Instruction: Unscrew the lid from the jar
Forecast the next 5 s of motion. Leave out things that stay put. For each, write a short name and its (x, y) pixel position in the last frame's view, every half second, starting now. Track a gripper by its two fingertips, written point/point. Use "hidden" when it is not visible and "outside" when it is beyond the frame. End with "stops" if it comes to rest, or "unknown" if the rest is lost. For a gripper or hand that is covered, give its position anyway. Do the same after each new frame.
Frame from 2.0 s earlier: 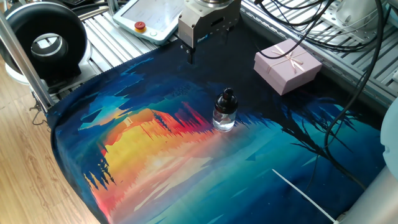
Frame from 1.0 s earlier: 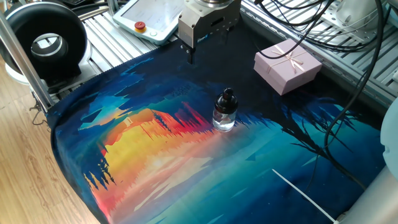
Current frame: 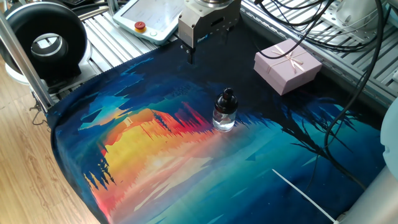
robot gripper: (192, 63)/(226, 47) (192, 64)/(226, 47) (193, 65)/(224, 50) (197, 64)/(221, 52) (200, 62)/(218, 54) (206, 59)/(214, 57) (208, 58)/(212, 57) (206, 58)/(211, 56) stops

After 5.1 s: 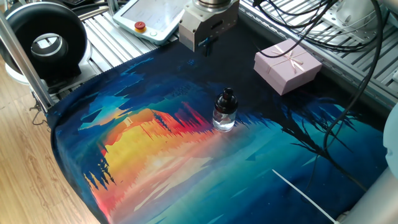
robot gripper: (206, 56)/(210, 54) (201, 56)/(205, 54) (197, 58)/(201, 57) (195, 60)/(200, 58) (197, 62)/(201, 60) (200, 62)/(205, 60) (205, 61)/(209, 59) (206, 61)/(210, 58) (207, 60)/(210, 58) (208, 61)/(211, 58) (212, 64)/(215, 62)

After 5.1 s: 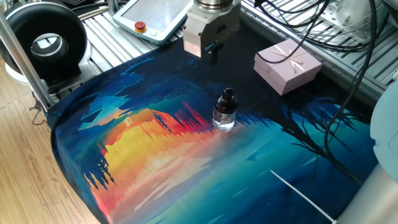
robot gripper: (213, 65)/(216, 62) (212, 66)/(216, 64) (209, 67)/(213, 65) (209, 75)/(214, 73) (208, 76)/(213, 74) (209, 77)/(213, 75) (215, 79)/(219, 78) (224, 81)/(228, 79) (228, 81)/(231, 78) (229, 84)/(232, 79) (229, 88)/(231, 81)

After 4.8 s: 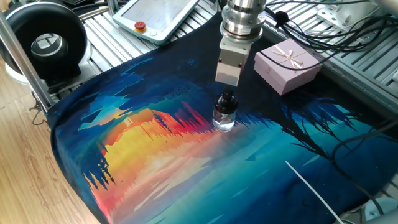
robot gripper: (229, 86)/(231, 80) (229, 91)/(231, 82) (228, 96)/(229, 86) (229, 97)/(229, 87) (230, 97)/(229, 88) (230, 98)/(229, 89) (230, 97)/(229, 90) stops

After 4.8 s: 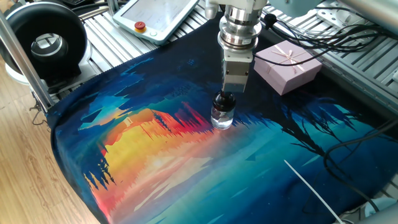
black lid with knob: (225, 99) (225, 99) (225, 99) (225, 99) (225, 99) (225, 98) (225, 97) (225, 96) (223, 94) (222, 92) (223, 91)
robot gripper: (227, 95)/(226, 90) (228, 95)/(226, 90) (228, 95)/(225, 90) (228, 95)/(225, 90) (228, 94)/(225, 89) (229, 94)/(224, 89) (229, 93)/(224, 88) (229, 92)/(223, 88) (228, 90)/(222, 86) (228, 88)/(221, 84) (229, 85)/(222, 82)

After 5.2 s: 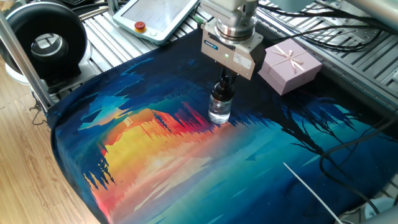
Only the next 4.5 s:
black lid with knob: (224, 90) (226, 86) (226, 84) (223, 80) (221, 78) (219, 79) (218, 80) (224, 81) (227, 84) (218, 83)
robot gripper: (229, 84)/(222, 80) (233, 80)/(225, 76) (232, 78)/(224, 73) (228, 75)/(222, 70) (226, 73)/(220, 69) (224, 74)/(218, 70) (223, 75)/(217, 70) (228, 76)/(223, 71) (229, 78)/(227, 73) (218, 78)/(220, 72)

